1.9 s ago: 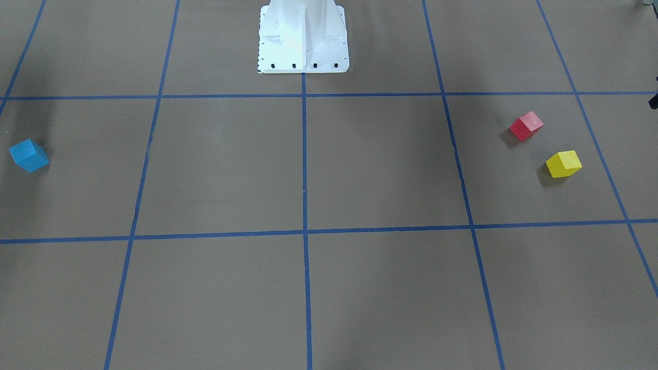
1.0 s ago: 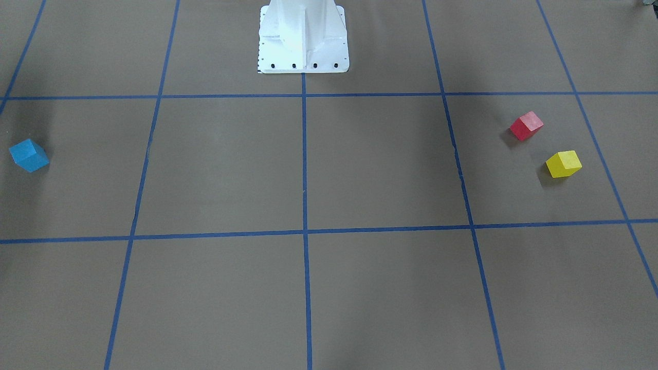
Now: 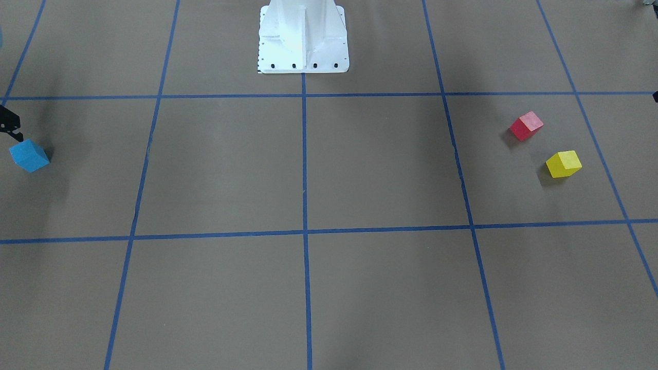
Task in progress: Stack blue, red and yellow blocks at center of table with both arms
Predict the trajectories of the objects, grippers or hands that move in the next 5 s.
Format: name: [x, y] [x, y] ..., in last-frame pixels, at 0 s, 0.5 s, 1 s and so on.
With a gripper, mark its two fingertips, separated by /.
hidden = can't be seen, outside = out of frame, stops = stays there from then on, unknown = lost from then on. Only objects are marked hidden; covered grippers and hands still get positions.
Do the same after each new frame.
blue block: [29, 155] [29, 155] [29, 155] [29, 155] [71, 157] [127, 160] [184, 162] [256, 168] [302, 176] [302, 179] [302, 182]
robot's right gripper: [21, 141]/outside [25, 141]/outside [40, 140]/[3, 158] [48, 146]/[13, 164] [43, 154]/[18, 166] [55, 155]/[34, 164] [197, 161]/[176, 165] [300, 165]/[280, 165] [313, 178]/[294, 177] [314, 184]/[294, 184] [314, 185]/[293, 186]

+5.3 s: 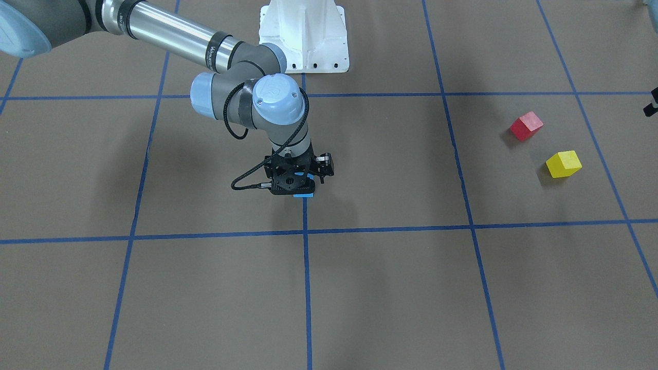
red block: [526, 125] [526, 125] [526, 125] [527, 126] [528, 126] [478, 130] [423, 134] [355, 155] [313, 168] hidden hidden
robot's left gripper: outside/[647, 113] [610, 128]/[580, 131] [565, 121]/[539, 130] [544, 118]/[518, 128] [536, 121]/[517, 129] [511, 121]/[496, 124] [426, 134]/[408, 134] [343, 154]/[321, 152] [317, 176]/[295, 173] stops
robot's right gripper: [320, 182]/[287, 184] [273, 172]/[234, 175] [229, 171]/[190, 176] [225, 171]/[186, 176] [221, 172]/[182, 176] [200, 173]/[160, 177] [130, 174]/[87, 180] [76, 174]/[30, 180] [68, 174]/[22, 180] stops

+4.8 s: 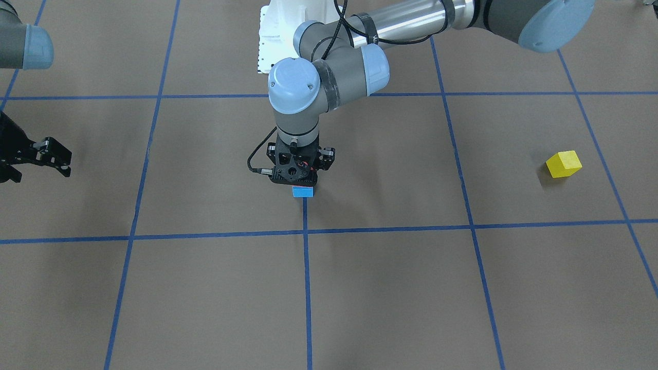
robot's left gripper: [313, 176]/[292, 174] [313, 176]/[291, 175] [313, 177]/[291, 176] [313, 177]/[292, 177] [315, 178]/[288, 177] [319, 173]/[280, 172] [421, 157]/[381, 153] [573, 173]/[533, 169] [614, 180]/[577, 178] [609, 173]/[575, 177] [592, 168]/[562, 173]

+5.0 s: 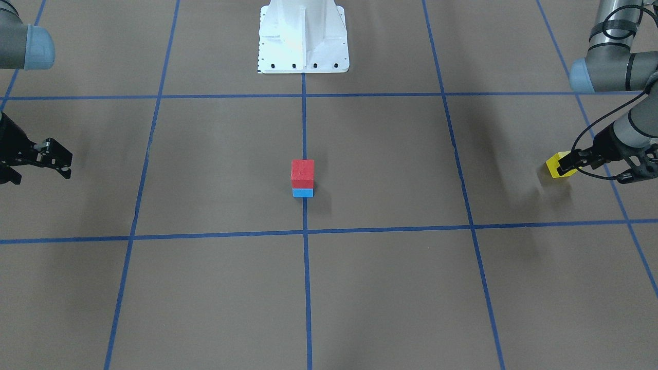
yellow block: [563, 163] [556, 163] [549, 162] [477, 165] [380, 165] [293, 166] [291, 168] [295, 167] [300, 164] stops
robot's left gripper: [591, 167]/[560, 173] [579, 165]/[550, 170] [557, 165]/[541, 167] [474, 163]/[454, 166] [346, 155]/[323, 156] [303, 172]/[279, 174] [300, 176]/[277, 178] [310, 173]/[288, 175] stops

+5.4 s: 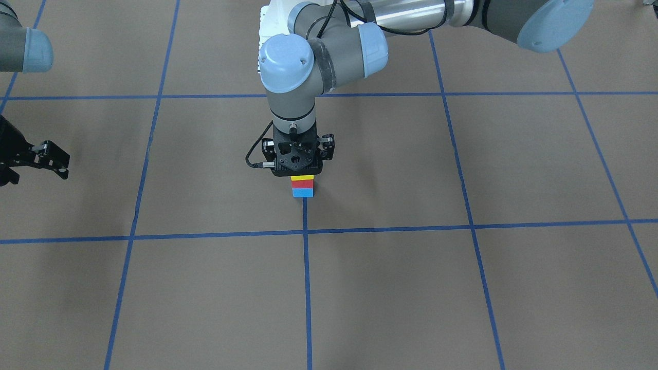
robot's left gripper: [316, 170]/[286, 172] [320, 158]/[279, 160] [438, 133]/[393, 131] [646, 146]/[596, 140] outside outside outside outside outside stops
robot's right gripper: [65, 177]/[19, 181] [65, 177]/[19, 182] [14, 177]/outside outside outside outside outside outside outside outside outside

